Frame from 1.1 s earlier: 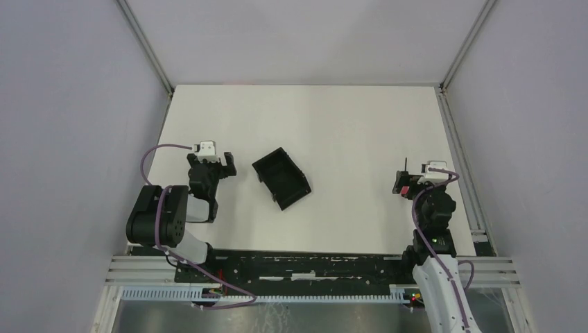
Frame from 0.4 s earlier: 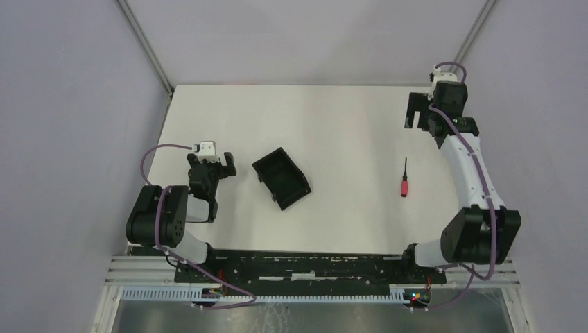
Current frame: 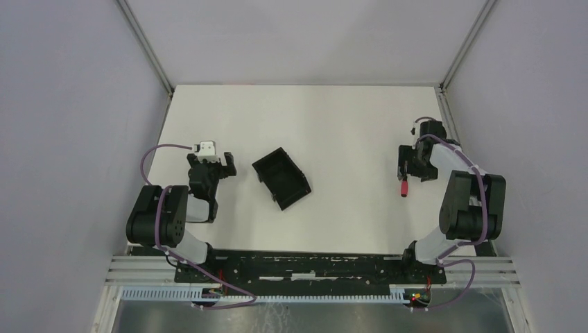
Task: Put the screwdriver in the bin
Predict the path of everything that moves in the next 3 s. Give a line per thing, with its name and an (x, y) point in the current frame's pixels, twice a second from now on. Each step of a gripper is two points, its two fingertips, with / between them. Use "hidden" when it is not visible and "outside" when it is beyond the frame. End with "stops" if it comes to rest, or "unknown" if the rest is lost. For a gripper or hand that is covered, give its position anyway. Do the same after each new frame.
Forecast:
red-handled screwdriver: (404, 180) (409, 178) (412, 157) (293, 157) (287, 176) (286, 179) (286, 182)
robot's right gripper: (400, 177)/(420, 179) (409, 181)/(409, 181) (414, 159)/(414, 159) (292, 154)/(292, 154) (291, 181)/(291, 181) (284, 180)/(286, 175) (275, 174)/(288, 153)

